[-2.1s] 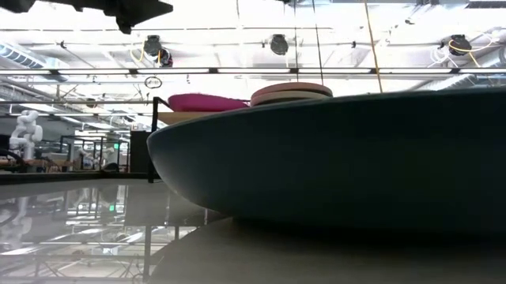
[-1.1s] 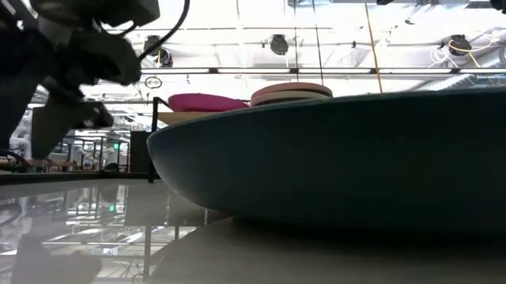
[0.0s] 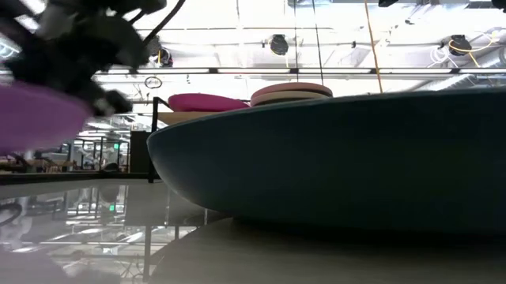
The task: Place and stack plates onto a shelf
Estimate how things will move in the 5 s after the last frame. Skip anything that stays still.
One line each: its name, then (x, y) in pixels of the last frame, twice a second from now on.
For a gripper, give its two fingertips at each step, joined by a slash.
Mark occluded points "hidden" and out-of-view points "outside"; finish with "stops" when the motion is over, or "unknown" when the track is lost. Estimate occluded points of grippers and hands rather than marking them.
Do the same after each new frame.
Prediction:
purple plate: (17, 118) (190, 31) (202, 58) (203, 84) (207, 96) stops
robot's left gripper: (47, 141)/(45, 140) (182, 36)/(182, 35) (181, 62)/(181, 62) (183, 82)/(184, 81) (189, 80)/(192, 79) (204, 52)/(208, 47) (205, 18)/(205, 9) (195, 23)/(195, 13) (196, 27)/(196, 18) (197, 31)/(197, 22) (198, 34)/(198, 25)
robot's right gripper: outside outside outside outside outside outside (352, 2)/(346, 9) outside (441, 76)/(424, 88) outside outside

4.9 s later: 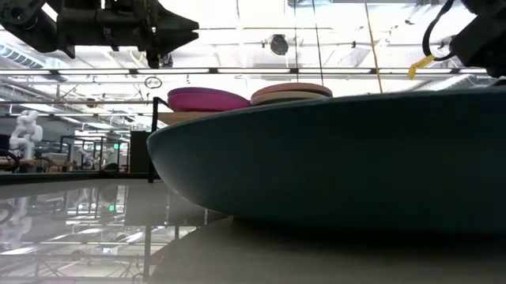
teal plate: hidden hidden hidden hidden hidden hidden (327, 32) (304, 0) (254, 13) (223, 65) (221, 94)
robot's left gripper: (198, 34)/(198, 25) (198, 34)/(198, 25) (198, 35)/(198, 27) (198, 37)/(199, 28) (198, 39)/(199, 30) (198, 39)/(199, 30) (198, 40)/(199, 31) (198, 41)/(199, 33) (195, 39)/(197, 31) (174, 33)/(179, 29) (176, 38)/(180, 33)
robot's right gripper: outside outside outside outside outside outside (419, 118)/(419, 118) outside (285, 30)/(285, 30) (256, 76)/(256, 77) (248, 71)/(253, 78)

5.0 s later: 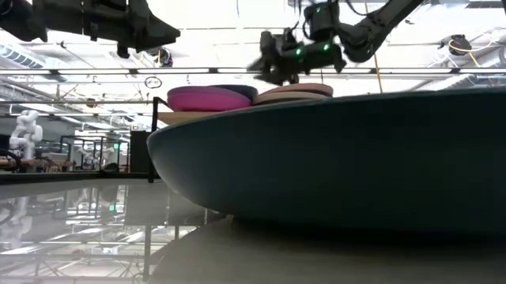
teal plate: (221, 94) (222, 92) (221, 92) (210, 84) (209, 90) stops
teal plate: (364, 160) (364, 160) (364, 160) (364, 160) (364, 160) (364, 160) (368, 160) (346, 82) (235, 54) (209, 81) (209, 83)
robot's left gripper: (176, 38)/(180, 33) (186, 22)/(185, 15) (216, 24)/(217, 18) (218, 29)/(219, 24) (217, 33)/(215, 28) (187, 48)/(162, 53) (204, 153)/(172, 175) (227, 149)/(224, 151) (197, 62)/(197, 63) (182, 90)/(179, 92) (186, 71)/(177, 80)
robot's right gripper: (248, 71)/(253, 78) (267, 17)/(272, 23) (258, 92)/(265, 94) (248, 91)/(255, 93) (270, 80)/(276, 80) (304, 14)/(309, 20) (313, 17)/(316, 23) (313, 23)/(317, 28) stops

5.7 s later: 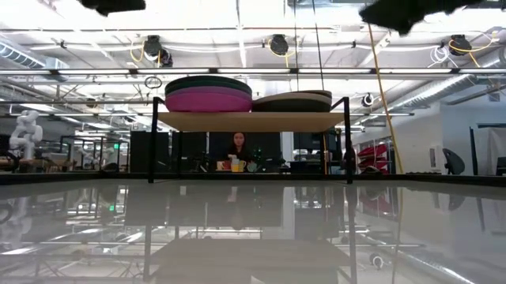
robot's left gripper: (147, 8)/(146, 6) (136, 29)/(136, 29) (129, 37)/(129, 37) (129, 50)/(129, 50) (136, 76)/(136, 76) (135, 85)/(135, 85) stops
robot's right gripper: (356, 13)/(356, 19) (379, 48)/(379, 49) (389, 55)/(389, 55) (391, 71)/(391, 71) (388, 87)/(388, 87) (390, 95)/(390, 95) (389, 90)/(389, 90) (387, 61)/(387, 61) stops

